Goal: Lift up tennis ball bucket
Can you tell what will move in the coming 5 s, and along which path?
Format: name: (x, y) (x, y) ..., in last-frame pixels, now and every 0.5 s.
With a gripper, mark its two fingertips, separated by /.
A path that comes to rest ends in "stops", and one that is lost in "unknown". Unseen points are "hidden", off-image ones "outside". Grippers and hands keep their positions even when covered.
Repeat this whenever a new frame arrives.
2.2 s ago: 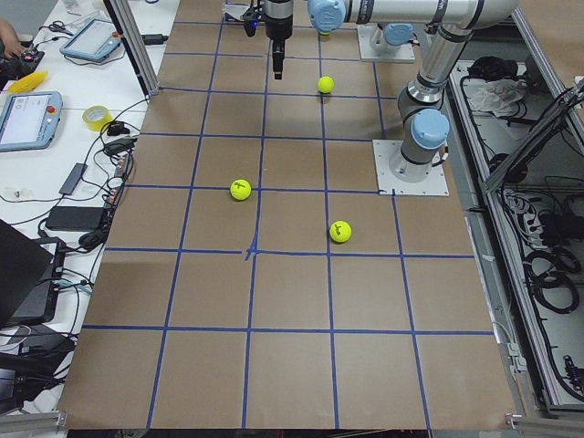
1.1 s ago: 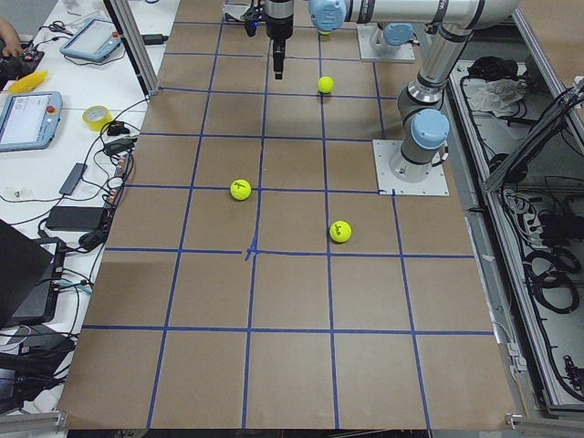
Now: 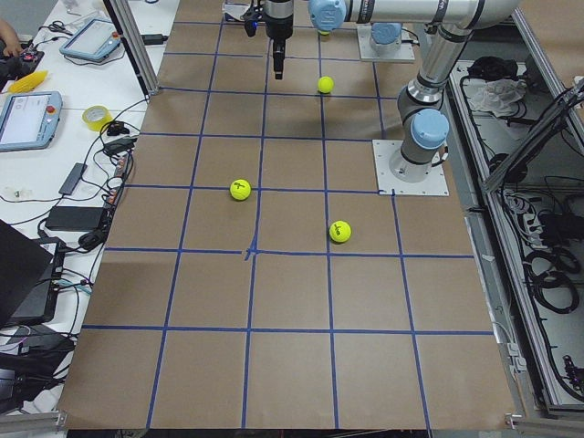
clear tennis ball can: (244, 13) (244, 13) (244, 12) (244, 11) (244, 9) (245, 8) hidden hidden (253, 70) (257, 83) (260, 94)
robot's left gripper: (280, 80)/(280, 62) (280, 80)/(281, 62) (280, 80)/(281, 62) (280, 80)/(281, 62) (280, 80)/(281, 62) (280, 80)/(281, 62) (277, 83)/(277, 64) (272, 103)/(268, 83) (266, 121)/(265, 100) (267, 124)/(266, 103) (268, 127)/(267, 106)
robot's right gripper: outside (218, 4)/outside (223, 14)/(225, 3) (227, 18)/(229, 7) (229, 19)/(231, 9) (230, 10)/(231, 2) (237, 19)/(233, 11) (255, 52)/(243, 43) (263, 87)/(247, 82) (272, 102)/(255, 98) (274, 108)/(257, 105)

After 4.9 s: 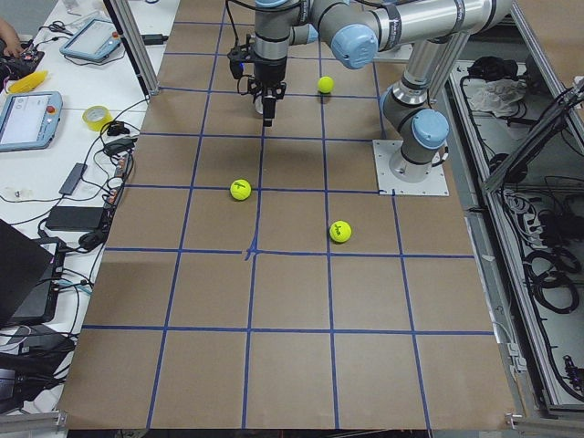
clear tennis ball can: (260, 93) (261, 96) (262, 98) (262, 99) (262, 99) (262, 99) (262, 99) (262, 99) (259, 97) (246, 91) (232, 85)
robot's left gripper: (268, 127)/(267, 105) (269, 129)/(267, 108) (267, 131)/(266, 109) (263, 128)/(262, 106) (248, 114)/(246, 89) (247, 110)/(245, 85) (252, 110)/(248, 86) (258, 114)/(253, 91) (263, 112)/(258, 90) (261, 105)/(255, 94) (236, 85)/(235, 83)
robot's right gripper: (274, 107)/(257, 104) (274, 109)/(254, 104) (267, 91)/(246, 85) (262, 40)/(242, 32) outside outside outside outside stops

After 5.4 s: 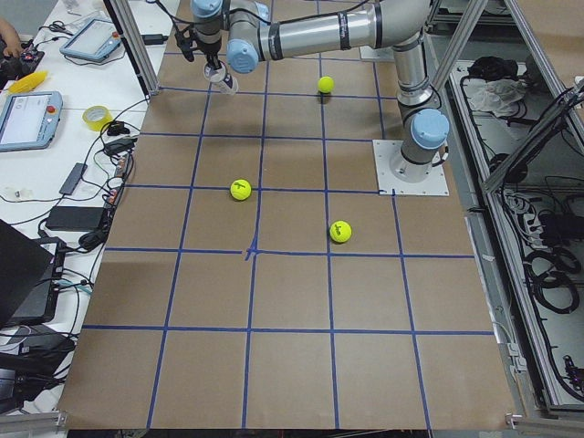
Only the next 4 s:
clear tennis ball can: (221, 79) (225, 88) (226, 95) (224, 98) stops
robot's left gripper: (212, 68)/(212, 66) (220, 69)/(220, 68) (223, 74)/(223, 73) (222, 75)/(223, 73) (223, 75)/(228, 68) (226, 57)/(235, 43) (231, 62)/(234, 45) (246, 90)/(245, 71) (262, 95)/(261, 76)

